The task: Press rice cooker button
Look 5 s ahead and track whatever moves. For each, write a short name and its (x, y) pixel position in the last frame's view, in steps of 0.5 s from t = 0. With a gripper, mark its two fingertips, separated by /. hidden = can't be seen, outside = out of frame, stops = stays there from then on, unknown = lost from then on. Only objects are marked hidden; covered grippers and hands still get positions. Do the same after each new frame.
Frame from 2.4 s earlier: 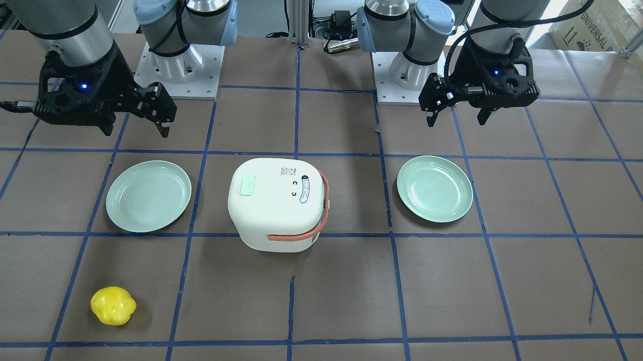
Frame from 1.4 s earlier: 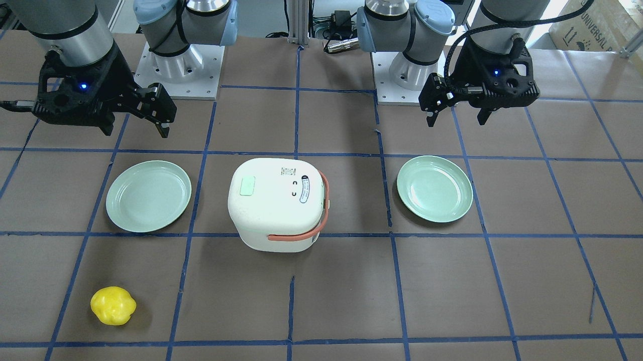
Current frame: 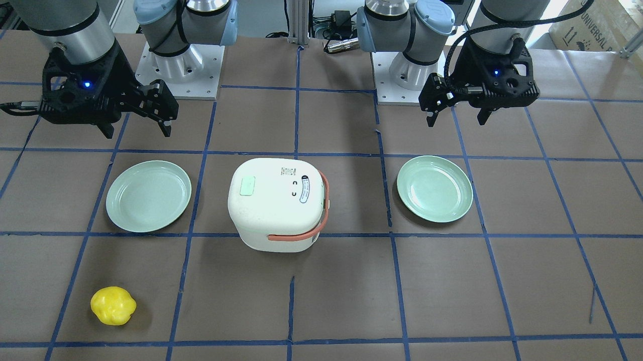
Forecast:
robot's right gripper: (194, 86)/(146, 88) (192, 89)/(155, 91) (212, 92)/(212, 92) (248, 100)/(247, 100) (255, 120)/(255, 121) (263, 127)/(263, 127) (266, 136)/(265, 136) (270, 139)/(269, 139) stops

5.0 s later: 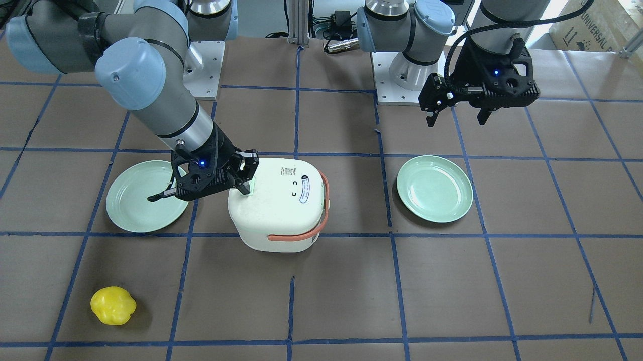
robot's right gripper: (272, 137)/(271, 137) (272, 136)/(271, 137) (273, 138)/(272, 138) (273, 140)/(271, 140) (271, 134)/(267, 135) (268, 103)/(236, 112) (240, 75)/(193, 85) (221, 77)/(174, 84) (208, 70)/(161, 74) (198, 78)/(149, 81) (195, 83)/(147, 85)

